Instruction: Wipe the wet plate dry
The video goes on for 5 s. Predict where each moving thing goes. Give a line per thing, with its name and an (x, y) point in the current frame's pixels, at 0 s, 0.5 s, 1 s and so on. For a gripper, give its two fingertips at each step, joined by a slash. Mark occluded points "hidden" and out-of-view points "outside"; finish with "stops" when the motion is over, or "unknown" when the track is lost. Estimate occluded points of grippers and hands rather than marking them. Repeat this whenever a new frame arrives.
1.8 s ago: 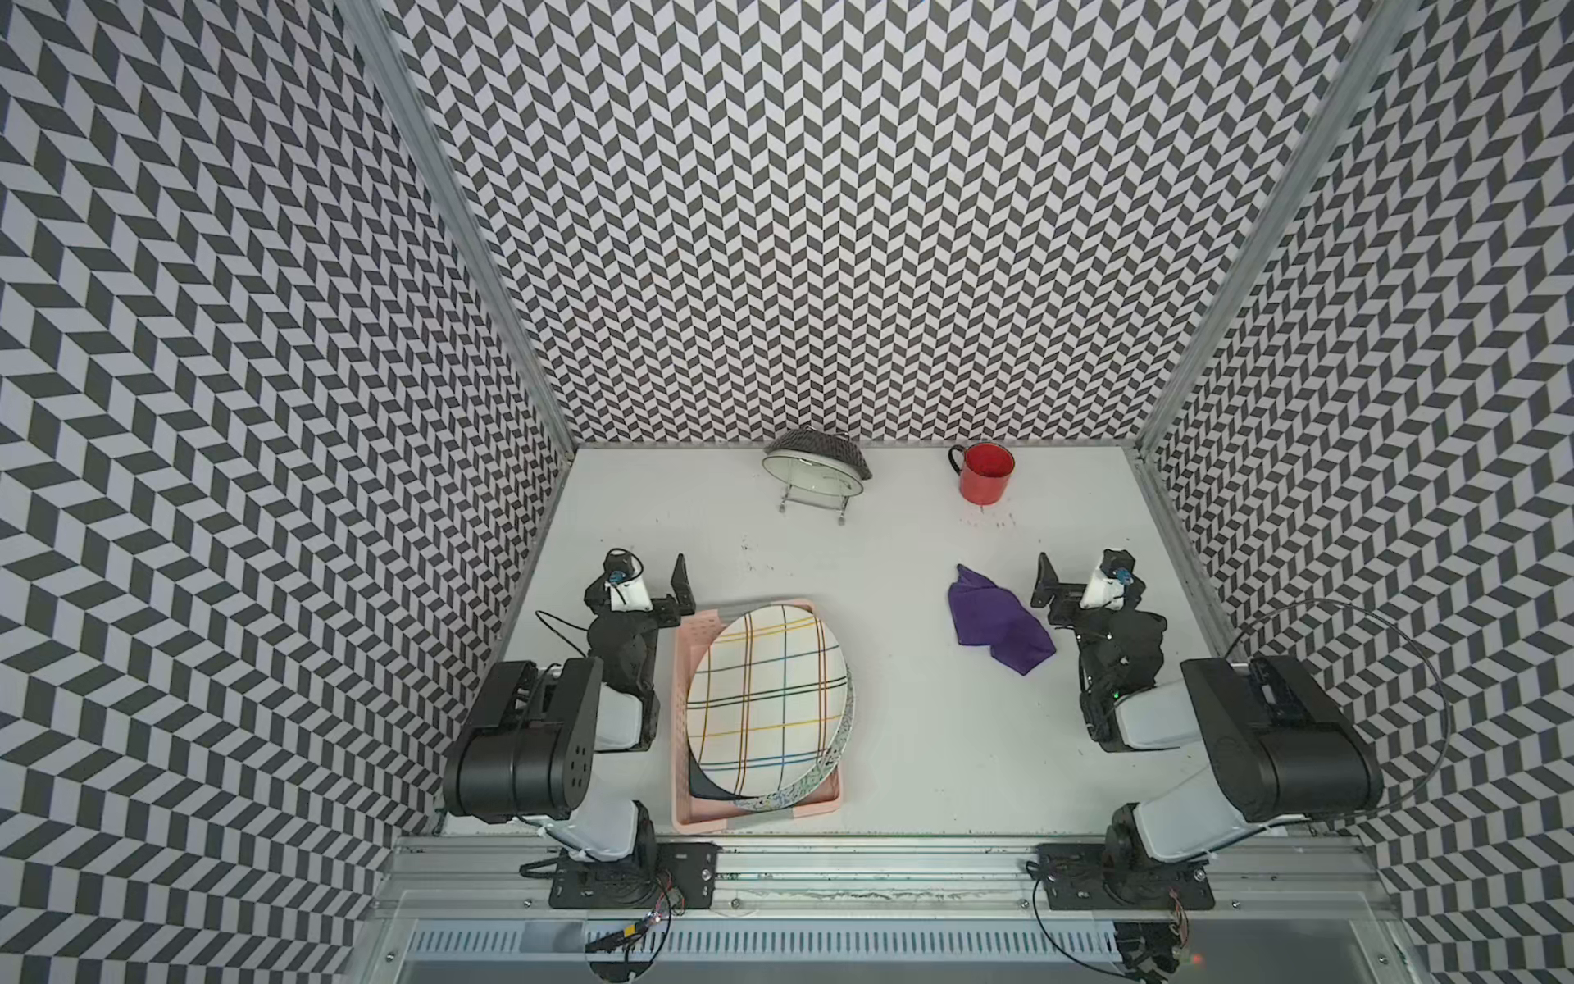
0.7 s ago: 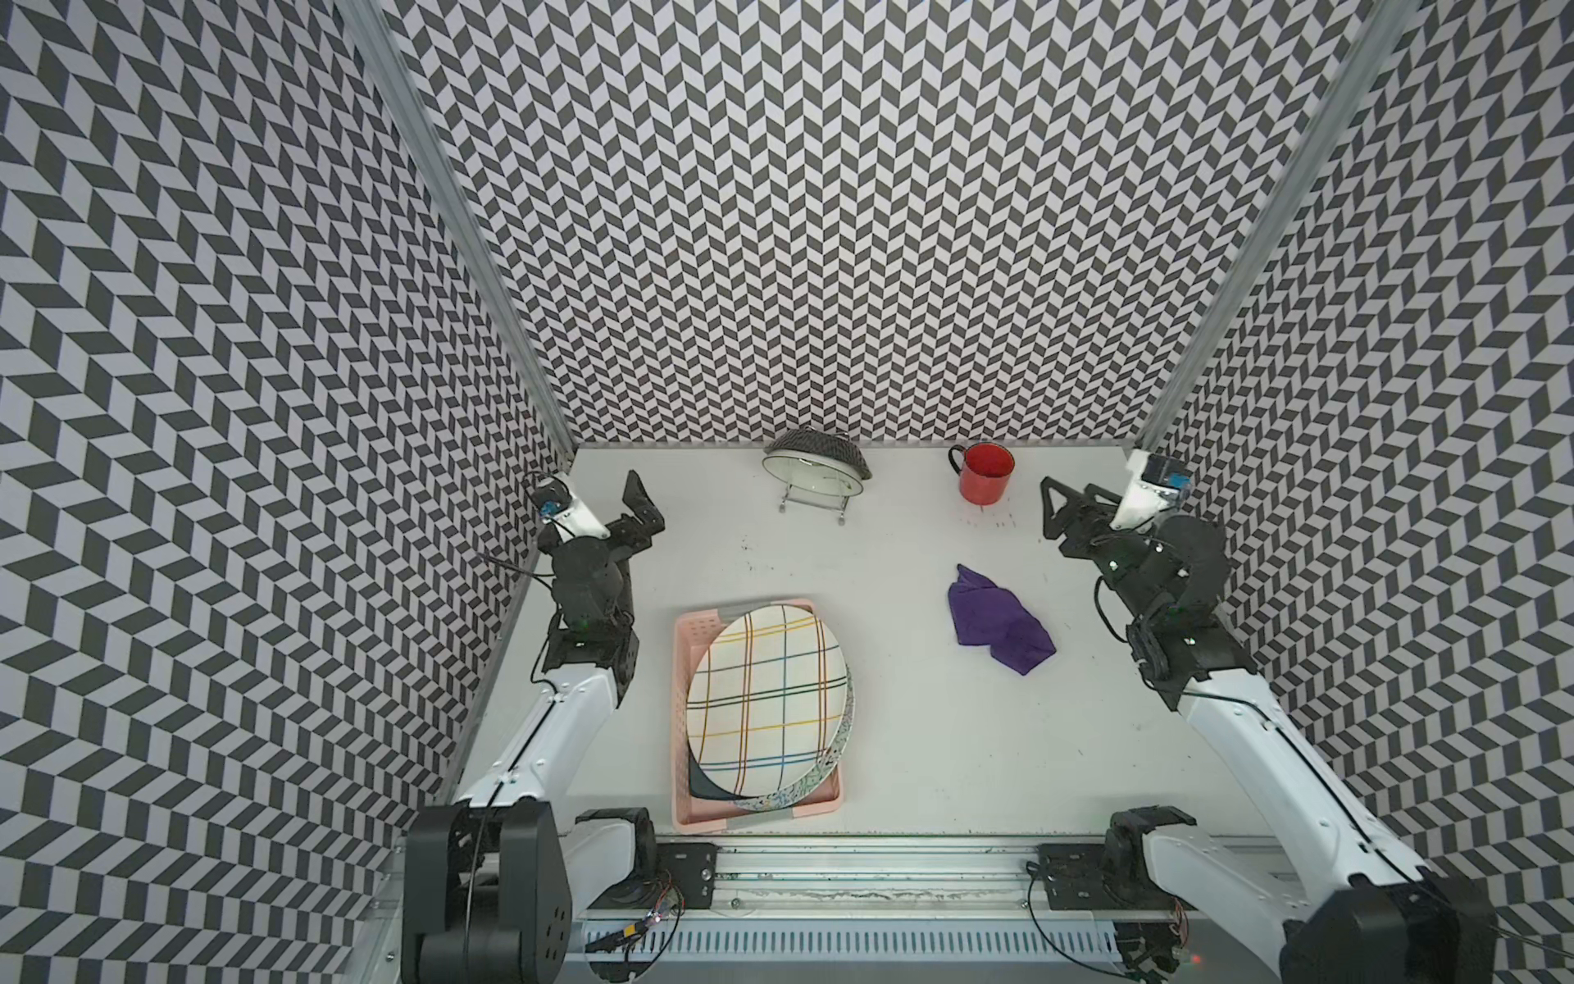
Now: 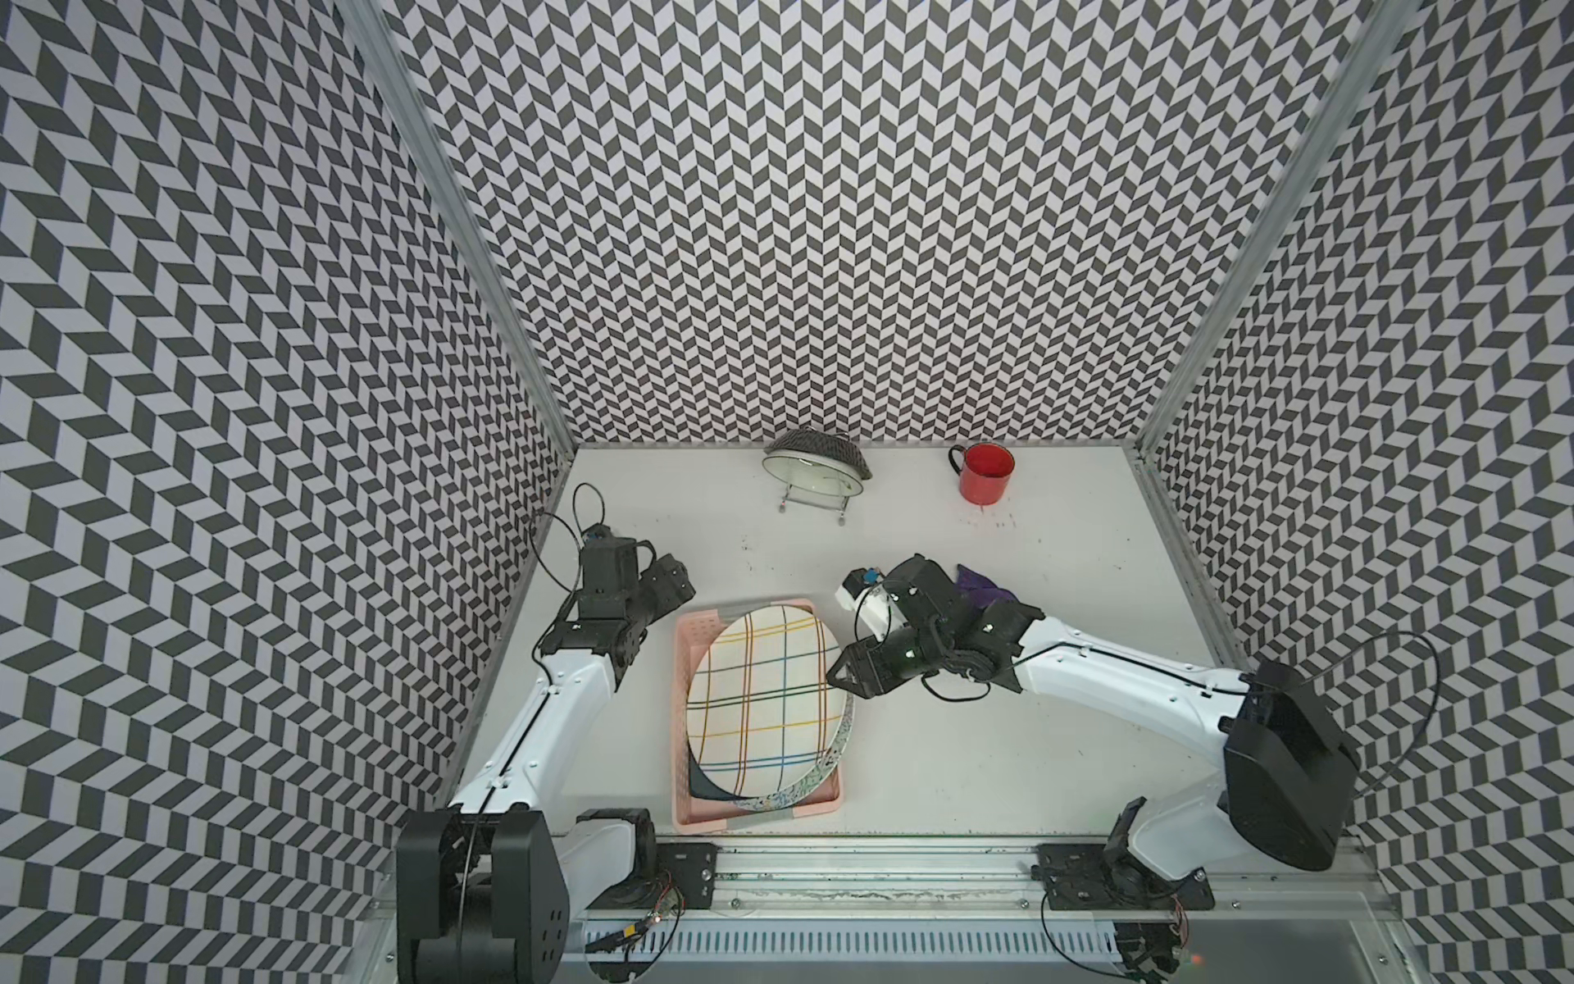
white plaid round plate: (767, 701) (765, 701) (784, 652) (998, 509) (1130, 414) (1127, 407) (1112, 418) (1072, 413) (921, 497) (874, 517) (861, 507)
purple cloth: (999, 620) (999, 620) (999, 620) (999, 620) (999, 620) (998, 633) (996, 654) (974, 558) (874, 474) (841, 462) (829, 476)
robot's left gripper: (633, 597)/(680, 570) (680, 636)/(702, 617) (694, 610)/(721, 583) (744, 495)/(791, 478) (961, 553)/(1017, 565) (979, 602)/(1034, 630) (967, 613)/(1021, 645) (951, 555)/(954, 556) (846, 452)/(850, 452) (874, 521)/(878, 522) (878, 502)/(882, 503)
robot's right gripper: (829, 678)/(850, 669) (806, 677)/(822, 669) (831, 622)/(835, 622) (967, 498)/(970, 500) (1169, 444)/(1170, 449) (1157, 452)/(1158, 457) (1145, 456)/(1146, 460) (1116, 449)/(1118, 452) (963, 526)/(964, 527) (948, 499)/(949, 501) (916, 532)/(918, 533)

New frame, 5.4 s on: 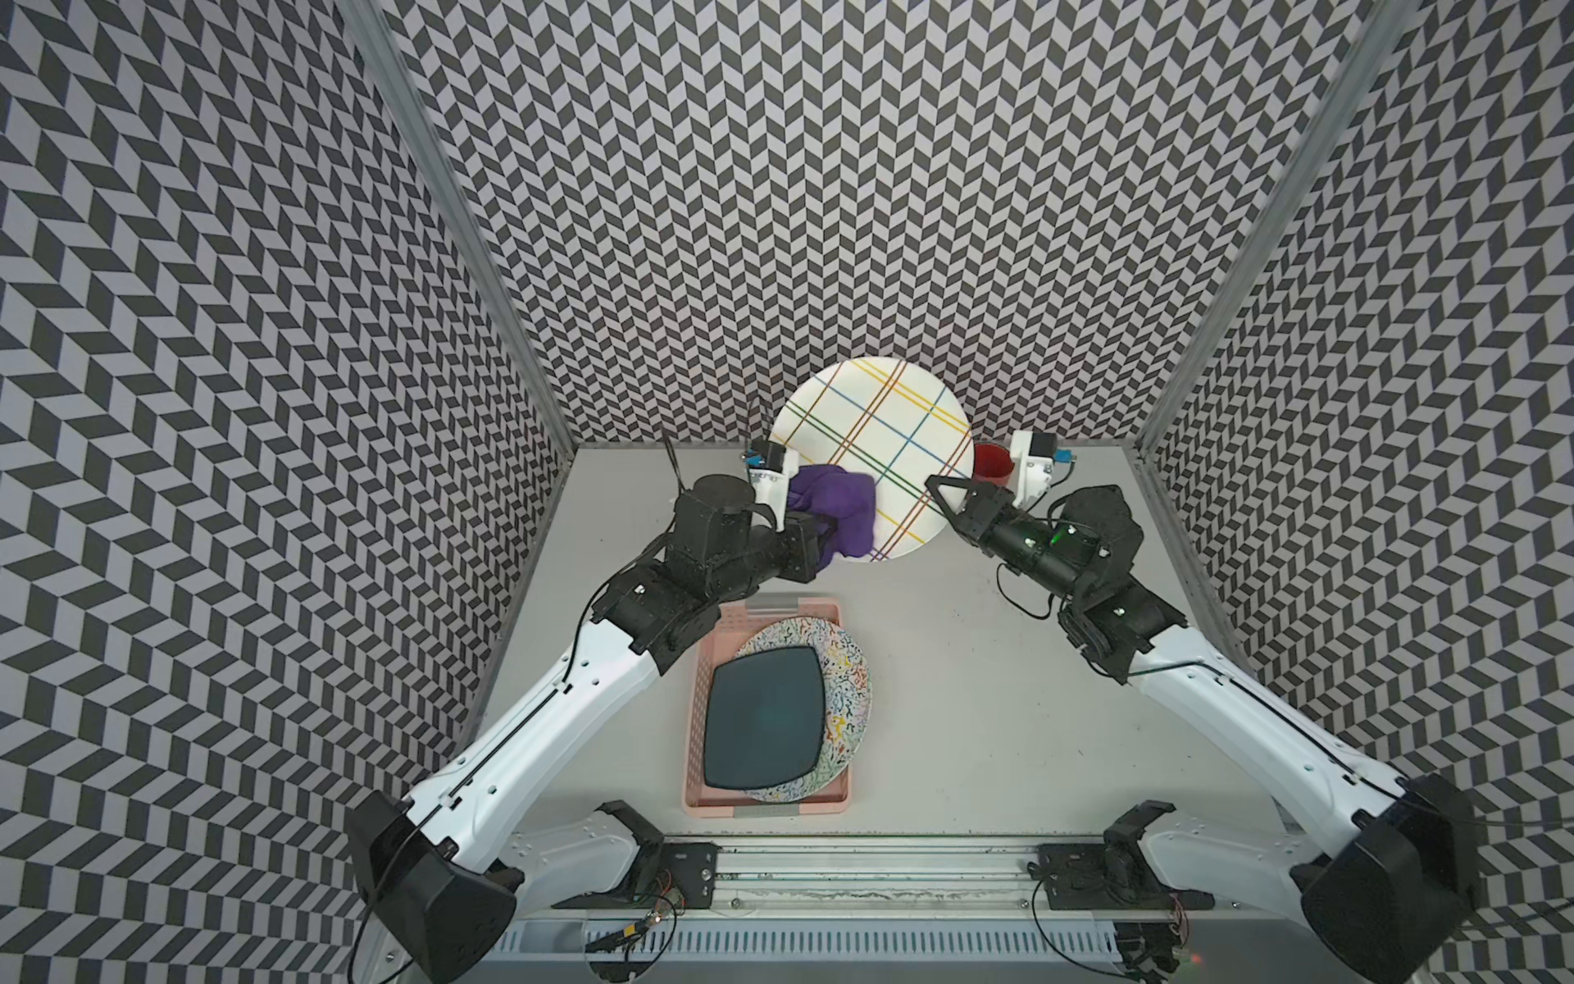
white plaid round plate: (871, 458) (814, 497) (829, 494) (863, 433) (932, 381) (876, 416) (861, 364) (856, 338) (890, 343) (930, 375) (917, 407)
purple cloth: (831, 512) (817, 403) (762, 460) (819, 467) (770, 406) (782, 359) hidden hidden (814, 408) (799, 439) (800, 454)
robot's left gripper: (825, 520)/(829, 521) (817, 416)/(820, 417) (764, 476)/(768, 475) (817, 475)/(820, 475) (755, 406)/(754, 404) (776, 363)/(772, 361) (840, 386)/(836, 384) (865, 379)/(861, 377) (833, 388)/(831, 385) (809, 448)/(813, 447) (785, 437)/(789, 437)
robot's right gripper: (925, 481)/(927, 483) (873, 502)/(875, 503) (889, 504)/(890, 505) (920, 454)/(920, 456) (988, 426)/(986, 428) (948, 446)/(946, 448) (935, 401)/(932, 402) (907, 417)/(904, 417) (974, 389)/(971, 390) (973, 433)/(972, 436) (926, 452)/(927, 453)

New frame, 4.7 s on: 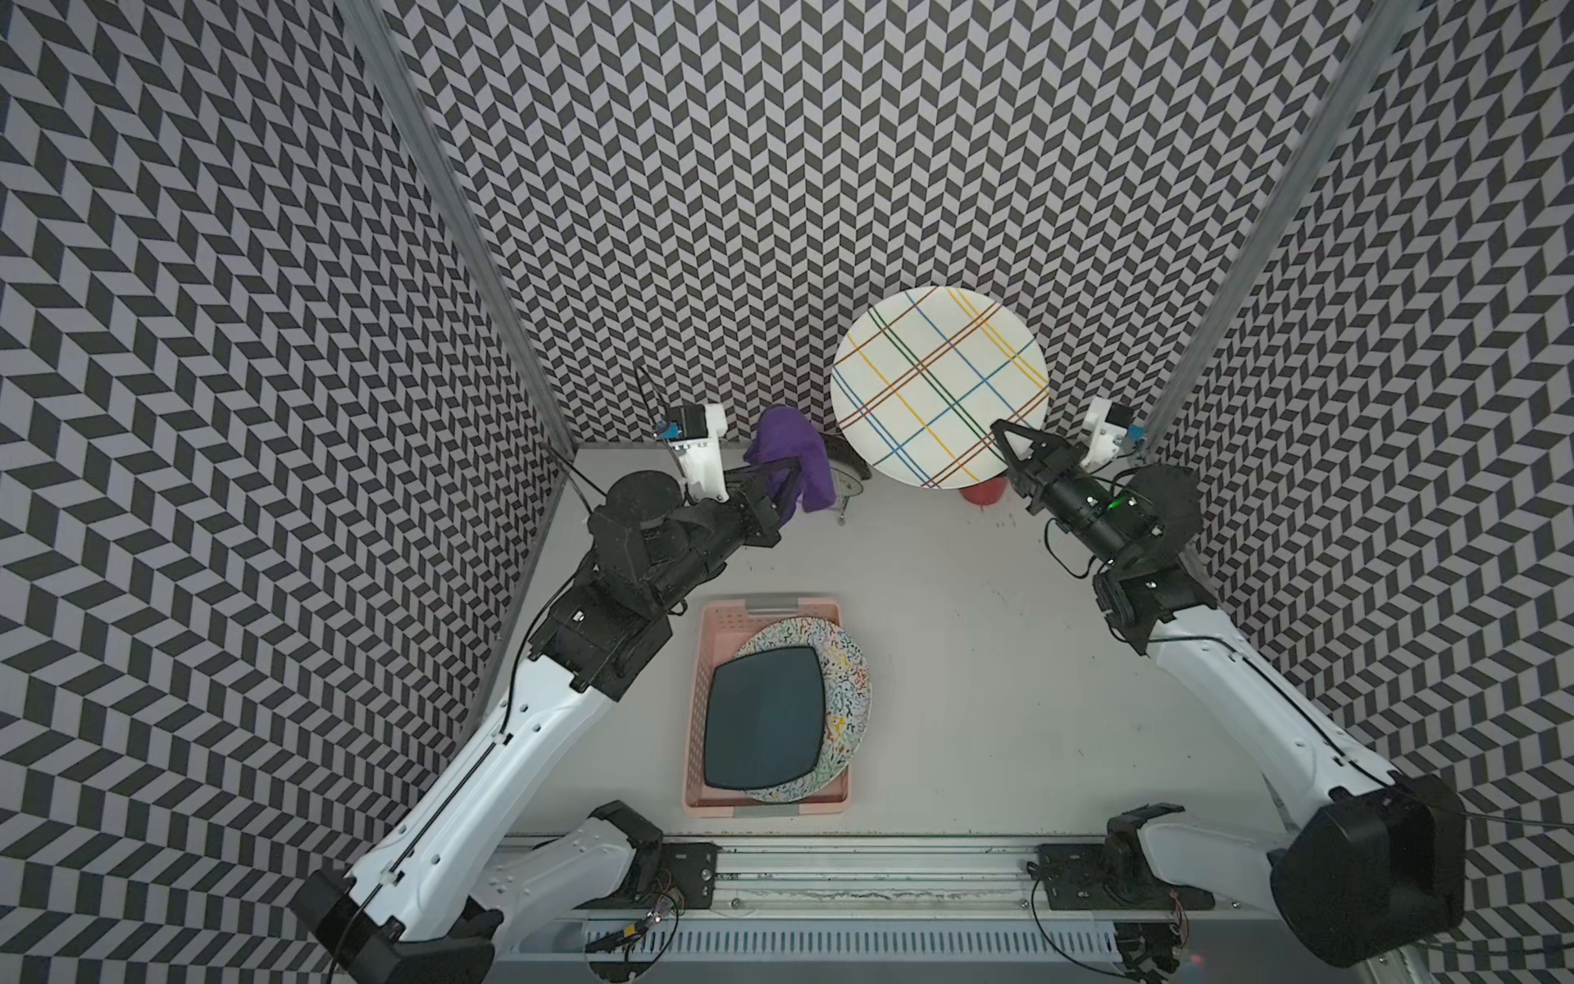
white plaid round plate: (940, 389) (902, 420) (864, 451) (845, 448) (856, 392) (866, 336) (909, 304) (959, 278) (924, 352) (867, 436) (842, 447)
purple cloth: (790, 460) (807, 450) (824, 439) (834, 433) hidden hidden hidden (824, 381) (836, 423) (868, 411) (844, 428)
robot's left gripper: (791, 463)/(794, 463) (777, 435)/(781, 434) (837, 465)/(841, 465) (841, 425)/(845, 425) (758, 355)/(757, 353) (834, 349)/(830, 347) (784, 304)/(780, 303) (864, 365)/(862, 364) (838, 418)/(841, 417) (813, 386)/(817, 386) (793, 439)/(797, 439)
robot's right gripper: (992, 425)/(991, 428) (912, 478)/(913, 480) (945, 444)/(947, 445) (909, 455)/(911, 456) (1011, 394)/(1009, 395) (931, 399)/(928, 400) (925, 390)/(922, 391) (1012, 316)/(1009, 317) (986, 398)/(985, 400) (907, 475)/(908, 476) (911, 453)/(912, 454)

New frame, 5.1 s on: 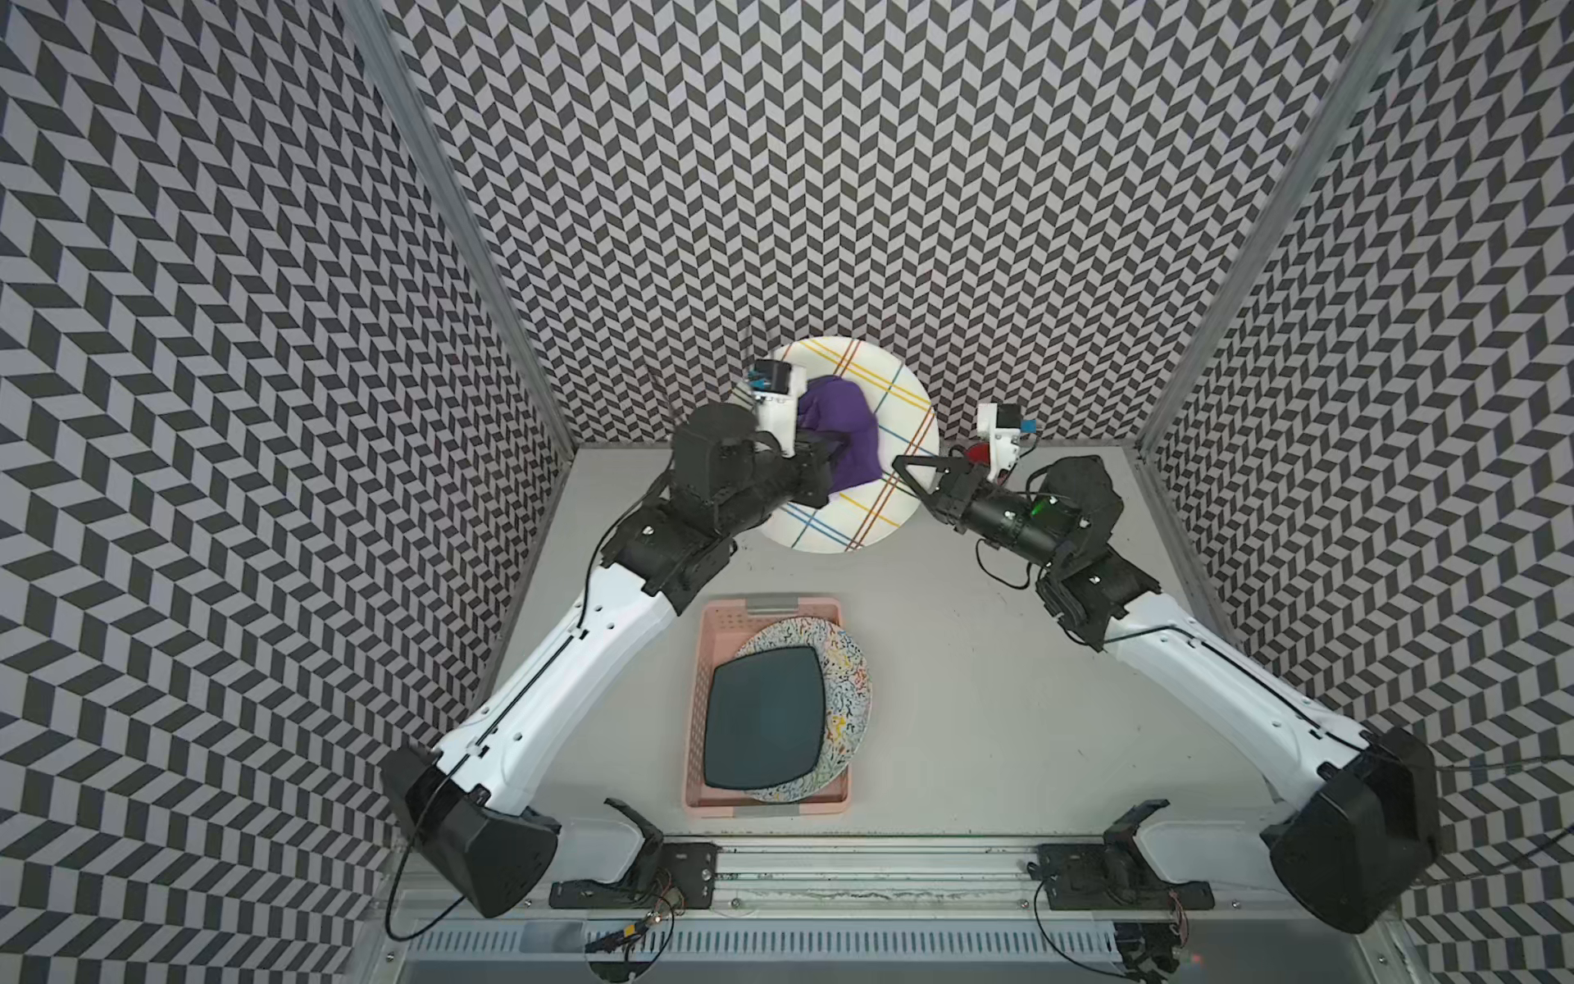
white plaid round plate: (839, 445) (912, 452) (980, 514) (941, 563) (917, 593) stops
purple cloth: (836, 433) (790, 411) (785, 430) (803, 443) (799, 457) (734, 512) (678, 596) (704, 613) (736, 590) (768, 567) (776, 528)
dark teal square plate: (765, 718) (765, 718) (765, 718) (765, 718) (765, 718) (765, 718) (765, 718) (770, 692) (782, 628) (794, 563) (808, 519)
multicolored speckled round plate: (790, 711) (790, 711) (790, 711) (790, 711) (790, 711) (790, 711) (790, 711) (793, 707) (801, 697) (809, 687) (814, 681)
pink plastic basket: (770, 704) (770, 704) (770, 704) (770, 704) (770, 704) (770, 704) (770, 704) (773, 701) (782, 694) (791, 688) (797, 684)
robot's left gripper: (837, 438)/(841, 438) (750, 392)/(754, 391) (797, 445)/(800, 444) (809, 451)/(812, 451) (808, 454)/(812, 454) (701, 518)/(704, 517) (669, 599)/(672, 597) (696, 630)/(699, 628) (704, 597)/(707, 595) (719, 525)/(722, 524) (802, 561)/(805, 561)
robot's right gripper: (896, 460)/(897, 461) (988, 463)/(989, 466) (1009, 558)/(1011, 561) (970, 589)/(972, 591) (967, 605)/(996, 627) (924, 585)/(937, 588) (820, 701)/(844, 688) (785, 707)/(806, 696) (802, 670)/(808, 669) (817, 597)/(823, 598) (826, 516)/(830, 520)

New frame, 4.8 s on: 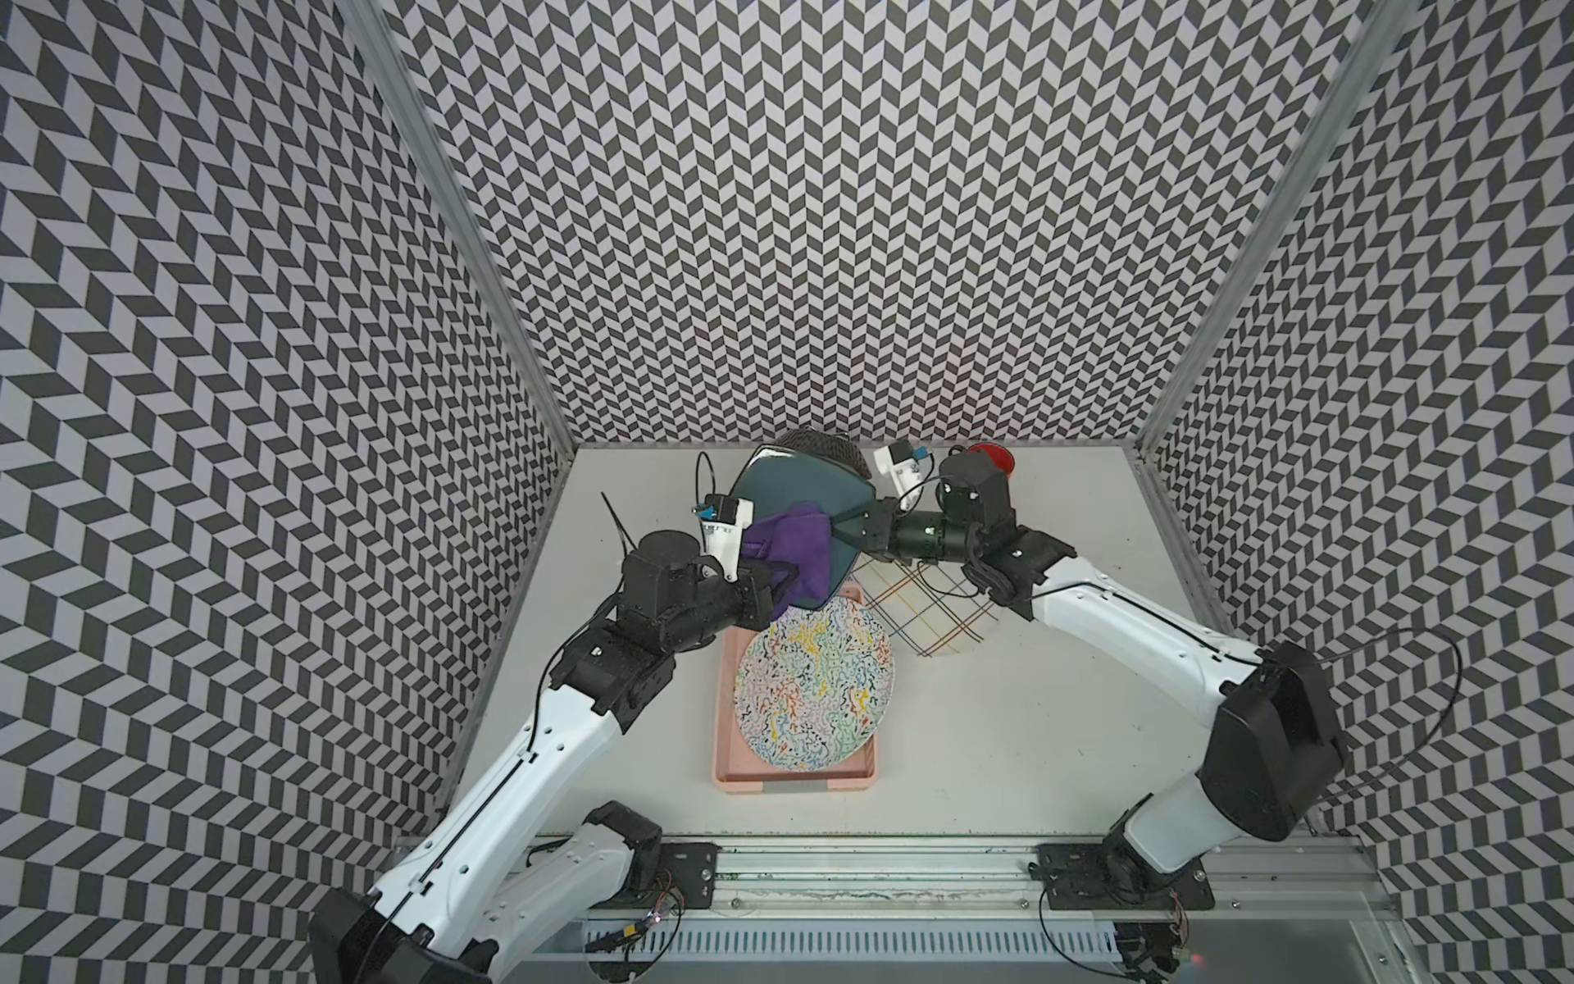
purple cloth: (787, 553) (760, 490) (787, 460) (796, 487) (846, 485) (845, 484) (828, 486) (839, 498) (826, 442) (790, 374) hidden
dark teal square plate: (802, 524) (816, 512) (817, 553) (834, 532) (829, 538) (837, 531) (850, 517) (863, 501) (882, 460) (896, 419) (885, 387)
robot's left gripper: (787, 566)/(790, 567) (796, 526)/(800, 526) (787, 464)/(791, 464) (786, 484)/(789, 484) (828, 507)/(832, 507) (849, 530)/(853, 532) (858, 488)/(861, 489) (822, 497)/(825, 498) (747, 400)/(747, 400) (797, 374)/(793, 374) (827, 376)/(823, 376)
robot's right gripper: (824, 526)/(828, 529) (837, 506)/(841, 510) (850, 558)/(853, 561) (865, 528)/(868, 530) (858, 536)/(862, 538) (890, 494)/(892, 497) (878, 520)/(880, 523) (880, 516)/(882, 520) (981, 414)/(975, 417) (922, 445)/(916, 447) (909, 409)/(902, 410)

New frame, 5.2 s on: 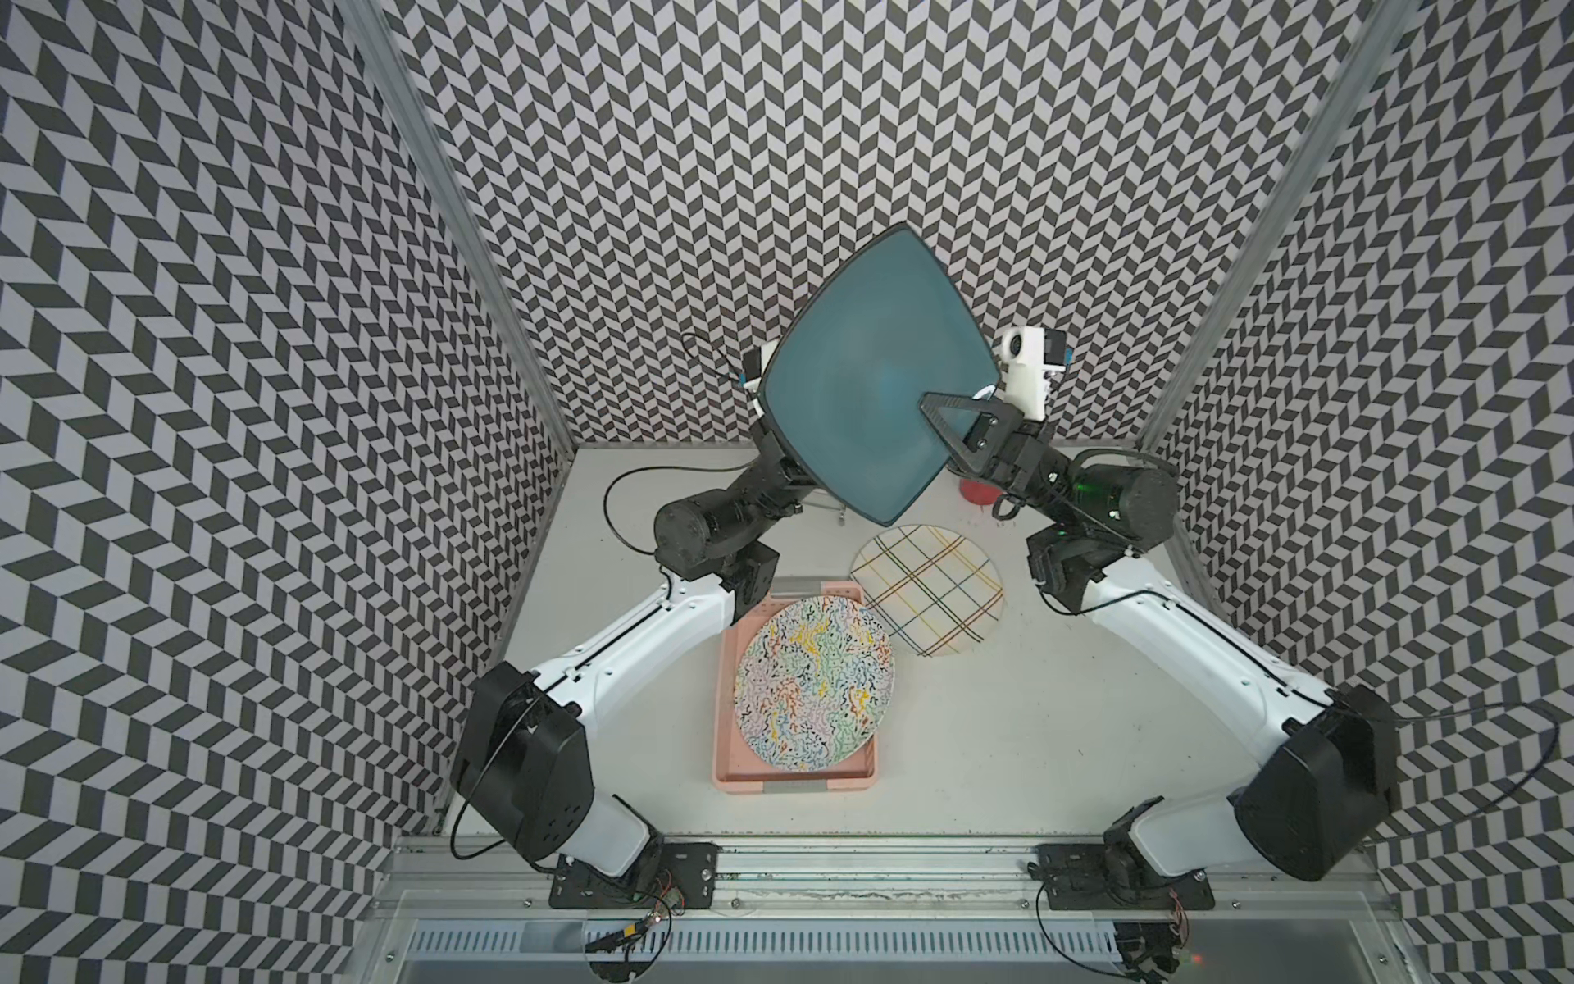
purple cloth: hidden hidden (880, 450) (871, 462) (885, 443) (849, 492) (889, 484) (894, 478) (830, 424) (851, 427) hidden
dark teal square plate: (880, 374) (863, 394) (962, 310) (883, 418) (836, 492) (878, 453) (892, 465) (889, 460) (931, 400) (920, 365) (887, 381)
robot's left gripper: (881, 388)/(877, 388) (870, 377)/(866, 376) (879, 449)/(879, 448) (862, 459)/(865, 459) (879, 448)/(883, 449) (843, 498)/(847, 499) (880, 463)/(883, 465) (867, 479)/(870, 480) (792, 411)/(792, 410) (854, 391)/(851, 391) (844, 377)/(840, 376)
robot's right gripper: (924, 396)/(916, 395) (910, 412)/(903, 412) (988, 346)/(985, 350) (907, 429)/(910, 433) (864, 490)/(868, 492) (903, 458)/(905, 461) (904, 488)/(907, 491) (902, 478)/(904, 482) (999, 395)/(995, 399) (949, 400)/(941, 401) (919, 410)/(912, 410)

